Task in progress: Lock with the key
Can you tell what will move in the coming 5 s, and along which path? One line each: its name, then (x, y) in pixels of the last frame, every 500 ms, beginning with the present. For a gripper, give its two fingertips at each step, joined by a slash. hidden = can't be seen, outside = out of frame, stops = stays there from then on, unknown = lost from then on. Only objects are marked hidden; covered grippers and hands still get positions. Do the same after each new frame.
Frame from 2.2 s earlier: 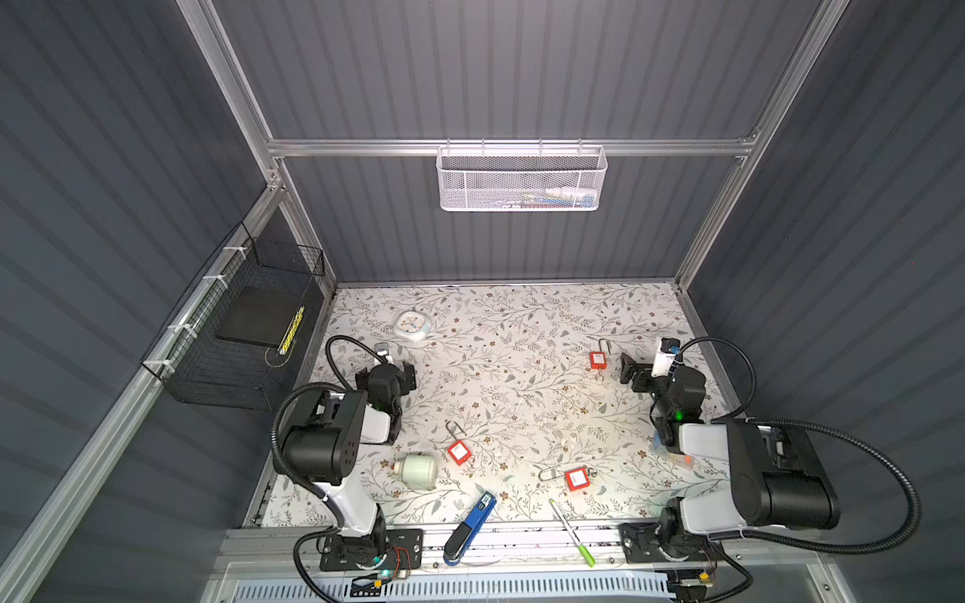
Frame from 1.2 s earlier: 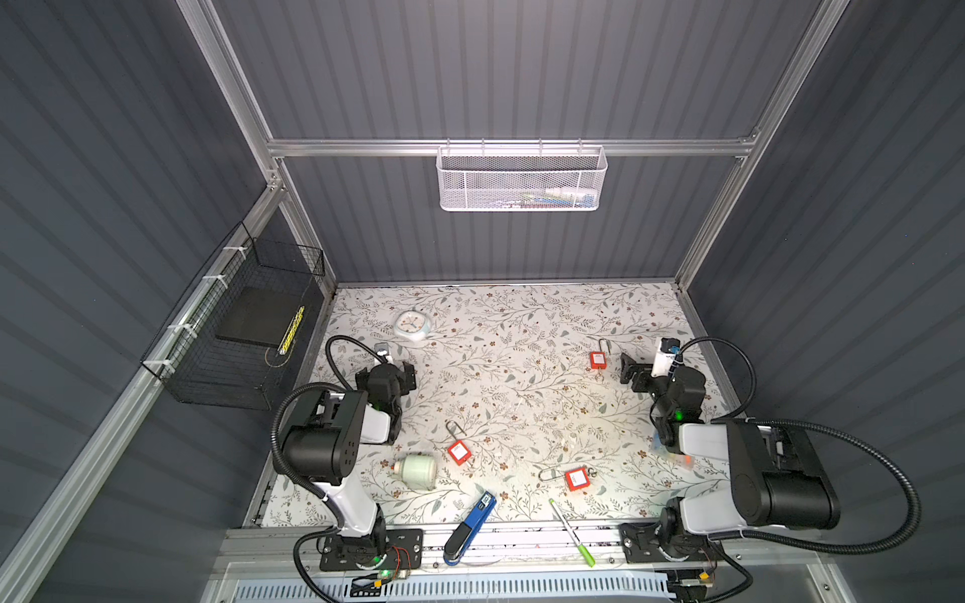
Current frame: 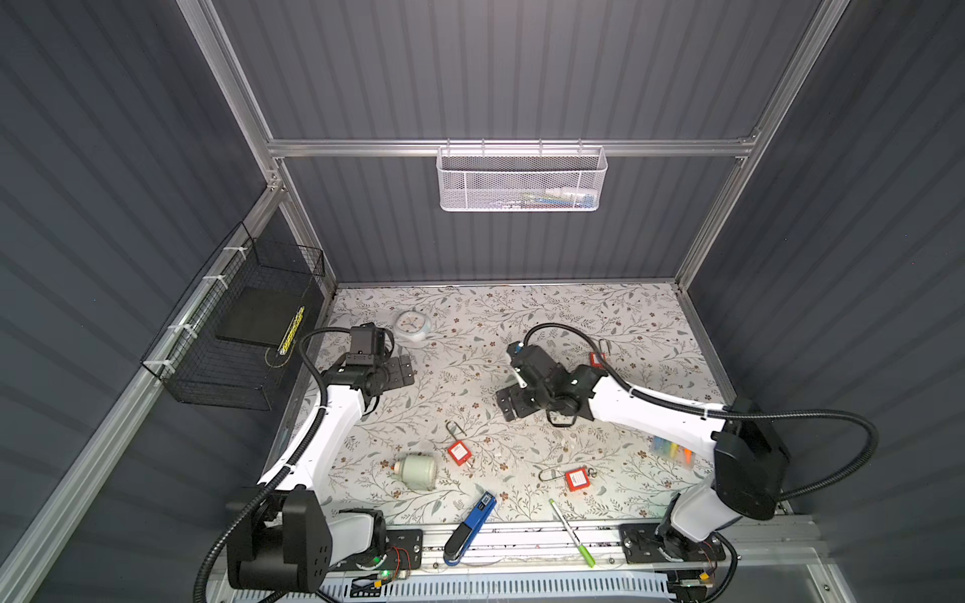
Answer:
red padlock: (457, 446) hidden hidden hidden hidden (481, 394) (478, 381) (477, 376) (477, 368) (477, 348) (478, 334)
small silver key: (469, 466) hidden hidden hidden hidden hidden hidden hidden hidden (495, 360) (496, 347)
robot's left gripper: (366, 379)/(405, 370) (377, 374)/(414, 363) (380, 388)/(416, 373) (377, 398)/(412, 380) (383, 397)/(416, 380) (431, 379)/(450, 368) (465, 385)/(479, 378) (481, 383)/(485, 381) (480, 370)/(484, 367) (478, 347)/(481, 343) (480, 336)/(482, 332)
robot's right gripper: (499, 402)/(533, 387) (454, 457)/(483, 429) (454, 466)/(476, 439) (453, 471)/(468, 451) (465, 459)/(475, 446) (483, 405)/(495, 396) (477, 398)/(488, 387) (480, 397)/(489, 385) (489, 382)/(509, 362) (509, 343)/(520, 346) (486, 332)/(486, 340)

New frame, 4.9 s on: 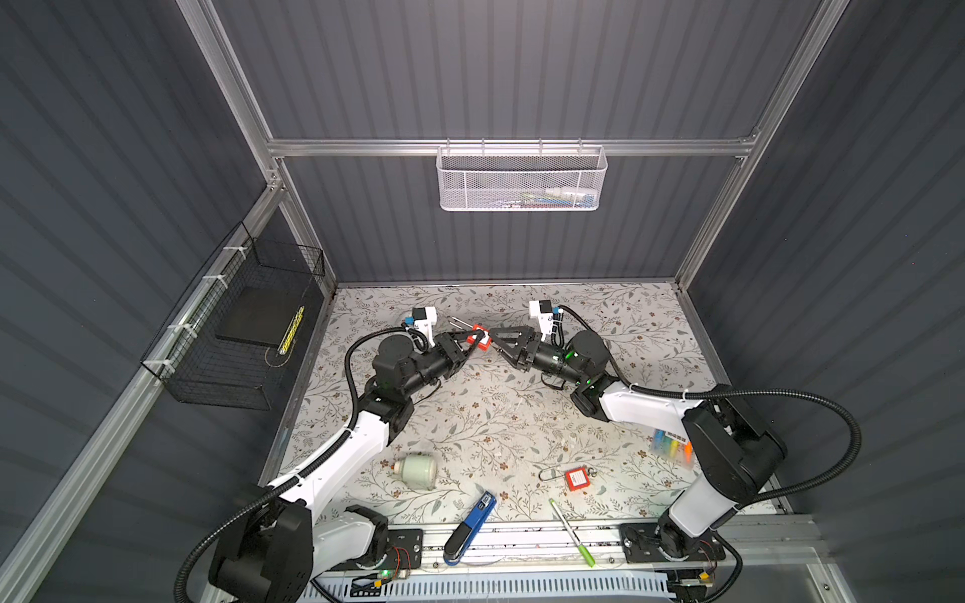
robot's left gripper: (480, 337)/(482, 333) (481, 333)/(482, 330) (481, 331)/(482, 328) (477, 338)/(484, 323) (470, 326)/(482, 311) (467, 317)/(482, 305) (470, 315)/(477, 310) (471, 314)/(472, 314) (474, 313)/(474, 312) (477, 319)/(483, 317) (478, 323)/(487, 320)

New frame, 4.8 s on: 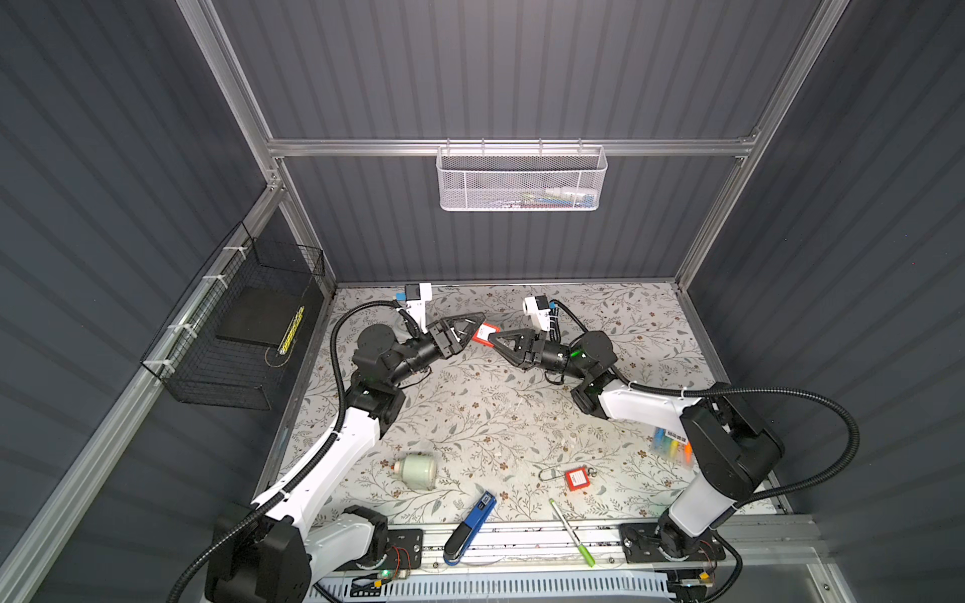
robot's right gripper: (488, 338)/(486, 341) (489, 335)/(488, 337) (488, 336)/(487, 338) (498, 335)/(492, 341) (499, 338)/(495, 345) (499, 351)/(500, 356) (514, 357)/(520, 356) (521, 346)/(524, 346) (512, 341)/(513, 341) (506, 340)/(506, 341) (505, 339)/(505, 339)

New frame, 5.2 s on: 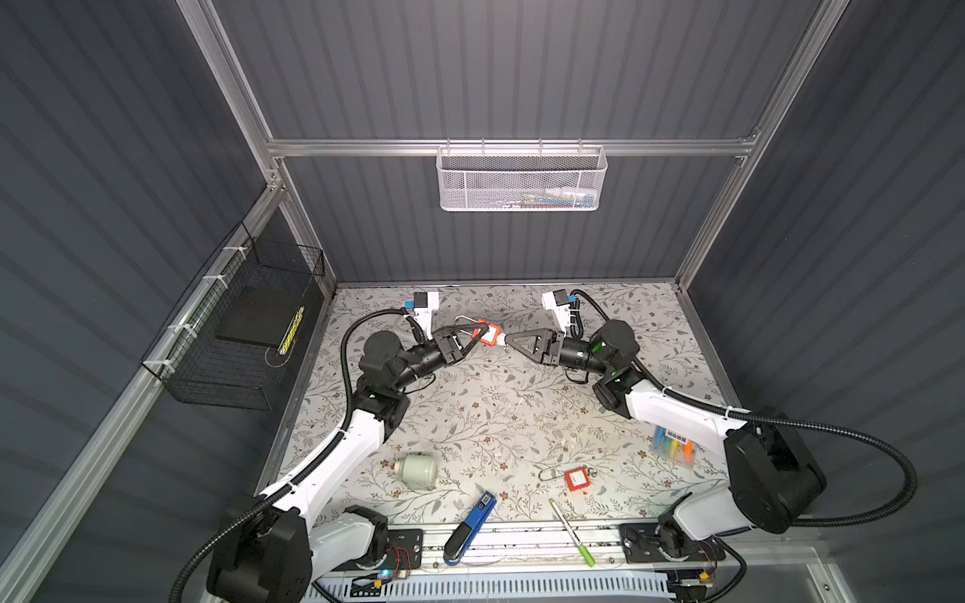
red padlock: (485, 332) (490, 338) (490, 337) (482, 339) (474, 376) stops
small silver key: (507, 339) (511, 346) (517, 351) (530, 352) (540, 362) (540, 373) (537, 375) (535, 373) stops
robot's left gripper: (485, 328)/(486, 327) (490, 333)/(492, 332) (487, 331)/(489, 330) (483, 330)/(486, 328) (473, 374)/(477, 371) (471, 385)/(475, 383) (462, 384)/(475, 379) (461, 376)/(476, 371) (467, 375)/(481, 369) stops
robot's right gripper: (505, 339)/(505, 339) (514, 347)/(514, 347) (524, 353)/(524, 353) (541, 355)/(541, 355) (549, 368)/(550, 368) (548, 376)/(549, 377) (545, 376)/(545, 377) (542, 376)/(543, 376) stops

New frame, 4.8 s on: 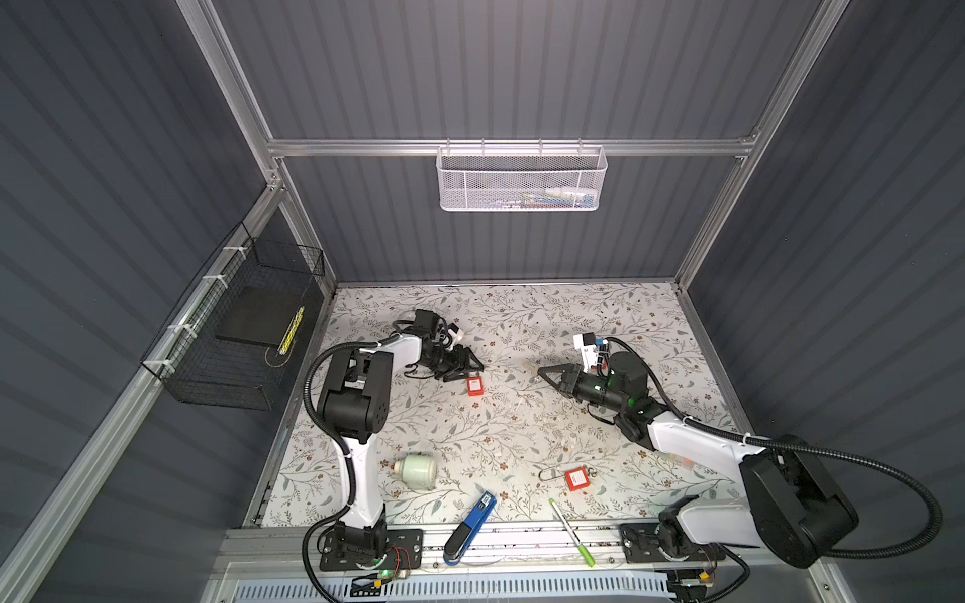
small silver key: (532, 369) (531, 371) (530, 371) (514, 383) (499, 380) (493, 378) (491, 381) (490, 384) stops
robot's left gripper: (470, 375)/(483, 369) (470, 375)/(484, 368) (471, 375)/(484, 368) (459, 354)/(476, 348) (449, 364)/(467, 357) (446, 371)/(465, 363) (445, 373)/(464, 365) stops
robot's right gripper: (539, 371)/(539, 371) (538, 372)/(538, 373) (537, 373)/(538, 373) (525, 389)/(526, 390) (505, 379)/(506, 380) (499, 380)/(499, 381) (496, 383)/(497, 384) (492, 381)/(498, 389) (488, 379)/(497, 393) (491, 379)/(503, 394) (537, 401)/(564, 406)

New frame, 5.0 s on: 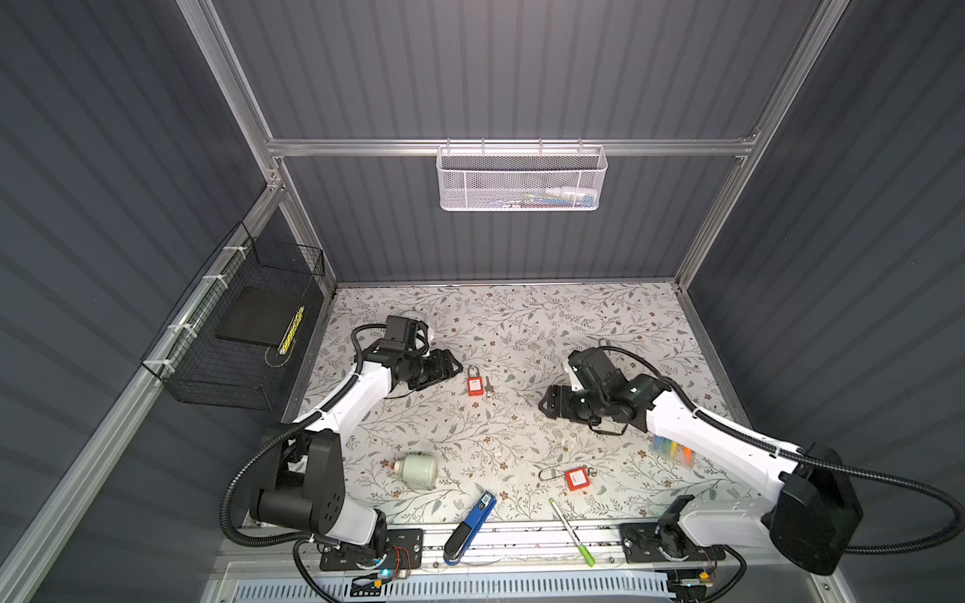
red padlock: (571, 478) (571, 478) hidden hidden (559, 448) (560, 446) (562, 449) hidden hidden (541, 433) (521, 410)
robot's left gripper: (441, 377)/(461, 369) (441, 375)/(462, 367) (440, 377)/(462, 369) (438, 378)/(460, 370) (437, 380)/(459, 371) (440, 380)/(461, 370) (442, 384)/(464, 374) (457, 388)/(478, 379) (461, 401)/(481, 391) (473, 405)/(491, 396) (496, 402)/(510, 396)
robot's right gripper: (540, 407)/(567, 412) (565, 476)/(599, 476) (553, 491)/(584, 494) (536, 481)/(568, 481) (516, 443)/(544, 438) (536, 440)/(565, 425) (544, 452)/(566, 438) (552, 460)/(568, 449) (551, 464)/(566, 453) (545, 451)/(558, 443) (511, 408)/(523, 402)

